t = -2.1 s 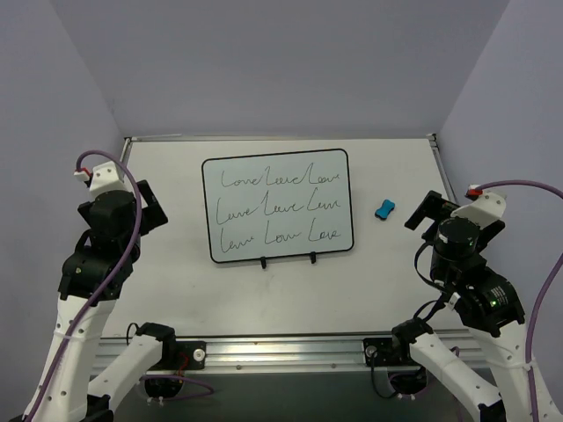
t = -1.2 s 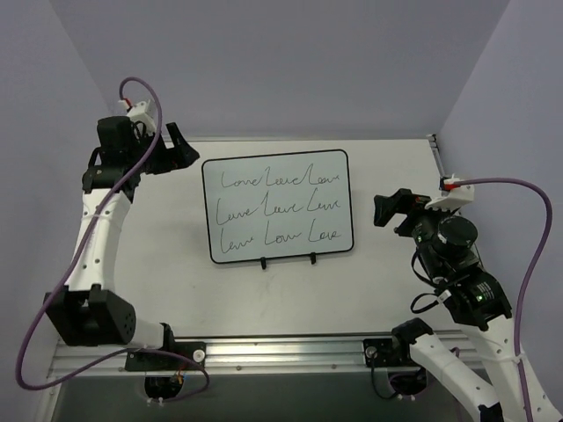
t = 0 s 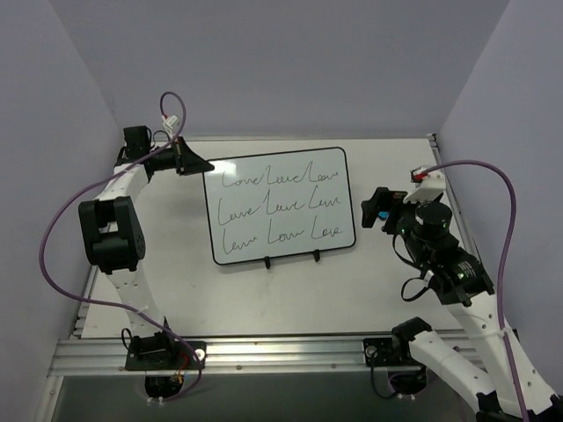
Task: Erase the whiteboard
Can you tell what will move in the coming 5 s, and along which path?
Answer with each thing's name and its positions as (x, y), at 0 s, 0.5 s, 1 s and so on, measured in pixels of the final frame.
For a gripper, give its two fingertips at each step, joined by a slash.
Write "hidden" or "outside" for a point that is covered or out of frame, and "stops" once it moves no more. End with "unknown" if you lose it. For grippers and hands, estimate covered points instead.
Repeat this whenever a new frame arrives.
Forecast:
robot's left gripper: (214, 167)/(214, 167) (214, 170)/(214, 170) (208, 172)/(208, 173) (208, 173)/(208, 173) (207, 173)/(207, 173) (207, 173)/(207, 173) (207, 174)/(207, 174) (213, 173)/(214, 174) (215, 176)/(215, 177) stops
robot's right gripper: (363, 203)/(397, 204) (361, 192)/(394, 197) (376, 177)/(403, 188) (376, 205)/(397, 213) (380, 207)/(392, 211) (383, 207)/(387, 209) (340, 181)/(346, 181) (237, 211)/(242, 209) (229, 196)/(234, 194) (250, 181)/(255, 180) (223, 192)/(228, 190)

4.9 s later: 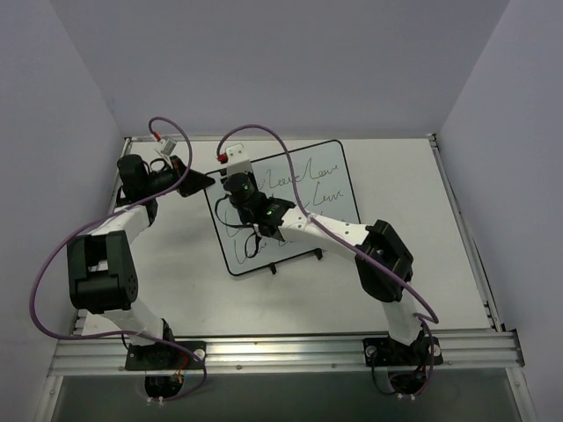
blue bone-shaped eraser: hidden (233, 186) hidden hidden hidden hidden hidden (324, 175) (259, 217) (306, 193) (316, 201)
robot's right gripper: (233, 181)/(239, 179) (219, 197)/(224, 195) (286, 168)/(292, 168) (290, 184)/(296, 183) (248, 203)/(253, 201) (322, 166)/(327, 166) (337, 170)/(342, 170) (325, 172)/(330, 172) (245, 230)/(250, 227) (318, 194)/(323, 194) (319, 204)/(324, 204)

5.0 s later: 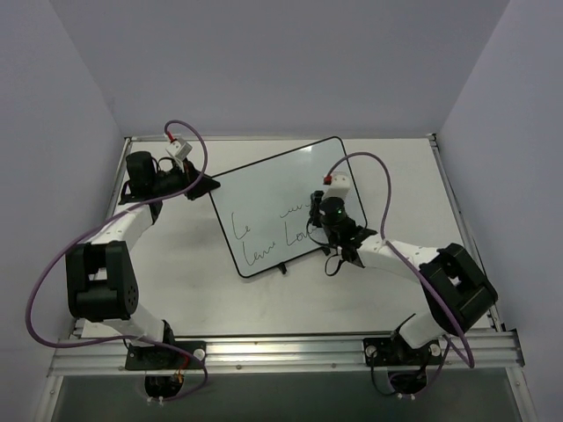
blue bone-shaped eraser: (317, 201) (282, 215) (353, 189) (278, 216) (229, 221) (225, 230) (234, 261) (276, 231) (261, 231) (240, 245) (285, 227)
robot's right gripper: (314, 206)/(319, 206) (272, 216)/(277, 215) (357, 190)/(361, 191) (278, 217)/(282, 216) (229, 224)/(234, 222) (231, 229)/(236, 227) (241, 265)/(245, 263) (275, 234)/(280, 233) (255, 230)/(261, 229) (245, 244)/(250, 242) (298, 227)/(303, 227)

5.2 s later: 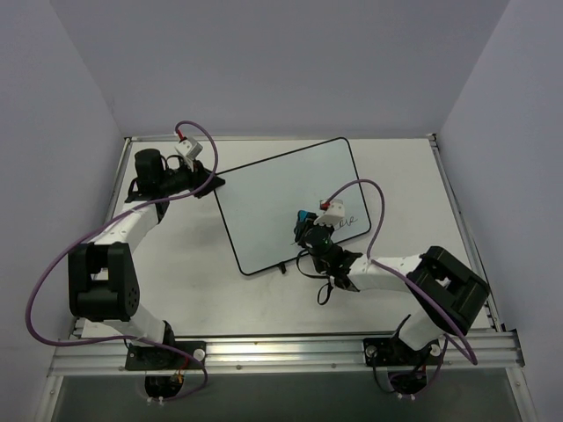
blue bone-shaped eraser: (303, 220) (288, 236) (307, 227) (326, 218) (339, 215) (348, 222) (360, 232) hidden (350, 210) (340, 212) (315, 225)
robot's right gripper: (302, 224)/(306, 225) (286, 241)/(291, 241) (314, 221)/(318, 223) (331, 216)/(335, 218) (335, 216)/(339, 219) (345, 227)/(348, 230) (361, 231)/(365, 234) (359, 224)/(363, 226) (345, 211)/(349, 212) (343, 212)/(347, 213) (288, 235)/(292, 235)

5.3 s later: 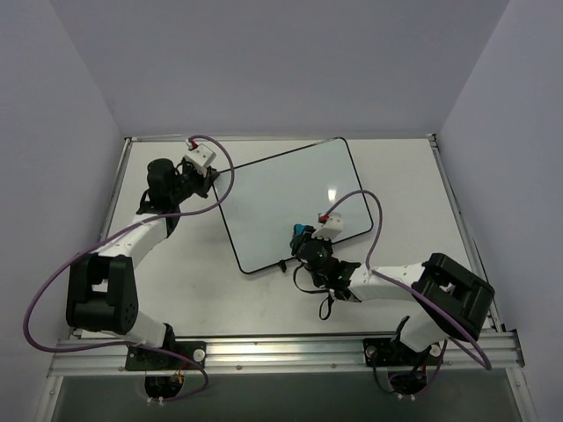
blue bone-shaped eraser: (299, 233) (309, 220) (310, 207) (313, 197) (310, 208) (306, 219) (309, 224) (312, 230) hidden hidden hidden
robot's left gripper: (218, 170)/(220, 172) (218, 171)/(219, 172) (219, 172)/(219, 172) (225, 184)/(225, 184) (226, 181)/(227, 182) (219, 171)/(239, 189) (203, 158)/(228, 175) (198, 152)/(222, 166) (193, 150)/(218, 161) (173, 146)/(203, 152) (172, 146)/(202, 152)
robot's right gripper: (298, 236)/(303, 237) (336, 229)/(341, 231) (286, 217)/(290, 216) (311, 201)/(316, 202) (302, 219)/(307, 219) (305, 223)/(310, 224) (308, 229)/(313, 229) (303, 234)/(308, 234) (269, 230)/(274, 229) (243, 215)/(248, 213) (240, 217)/(244, 215)

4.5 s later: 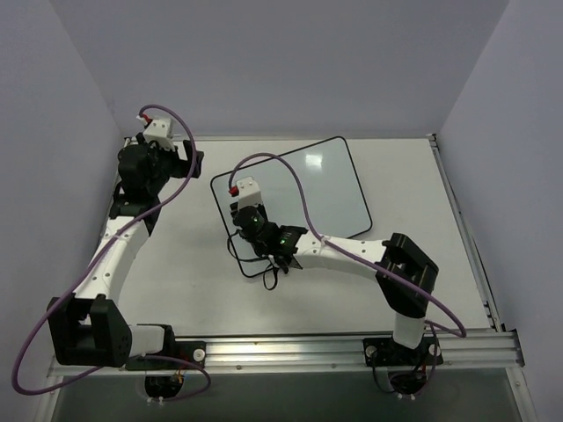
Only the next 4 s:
robot's left gripper: (173, 146)/(202, 152) (172, 146)/(202, 152) (171, 147)/(201, 152) (145, 148)/(178, 145) (110, 184)/(145, 171) (111, 190)/(148, 179) (108, 197)/(145, 186) (64, 237)/(109, 225) (55, 253)/(102, 240)
robot's right gripper: (242, 215)/(247, 213) (239, 217)/(244, 215) (251, 228)/(256, 226) (344, 172)/(350, 172) (420, 204)/(424, 206) (411, 213)/(422, 219) (389, 167)/(423, 177) (444, 209)/(488, 221) (443, 221)/(487, 231)

